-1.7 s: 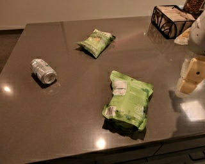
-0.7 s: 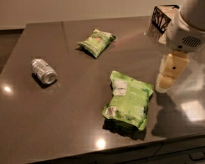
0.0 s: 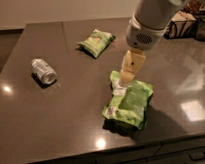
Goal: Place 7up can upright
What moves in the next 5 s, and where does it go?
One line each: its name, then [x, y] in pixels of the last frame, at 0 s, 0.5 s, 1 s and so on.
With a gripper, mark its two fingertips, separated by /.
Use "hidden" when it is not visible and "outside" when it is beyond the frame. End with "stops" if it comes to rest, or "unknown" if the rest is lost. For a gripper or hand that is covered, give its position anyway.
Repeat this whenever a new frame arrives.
silver 7up can: [43, 71] [43, 71] [43, 71] [43, 71] [43, 71] [43, 71] [43, 71] [43, 71] [43, 71] [43, 68] [43, 62]
robot gripper: [123, 85]/[129, 39] [98, 84]/[110, 39] [77, 82]/[95, 41] [57, 80]/[81, 44] [37, 78]/[68, 47] [31, 79]/[63, 49] [25, 80]/[58, 51] [23, 80]/[53, 55] [30, 78]/[49, 60] [34, 74]/[46, 61] [33, 67]/[43, 54]

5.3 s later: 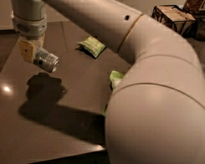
silver 7up can: [43, 58] [49, 52] [55, 44] [60, 40] [68, 36] [80, 34] [93, 34] [101, 35] [108, 37] [113, 39] [116, 41]
robot gripper: [32, 62]/[41, 50] [38, 54]/[46, 44] [45, 46]/[51, 36] [50, 41]/[56, 31] [57, 37]/[63, 28] [70, 33]/[76, 25] [83, 32]/[89, 24] [92, 33]/[99, 25] [101, 35]/[109, 26] [105, 37]/[113, 28] [109, 40]/[117, 31]

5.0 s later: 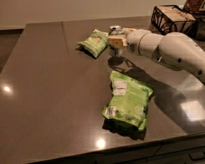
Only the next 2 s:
silver 7up can: [116, 41] [117, 43] [118, 45] [119, 47] [120, 49]
robot gripper: [109, 40]/[117, 31] [110, 42]/[119, 33] [112, 44]/[121, 35] [110, 47]/[126, 35] [104, 53]/[137, 32]

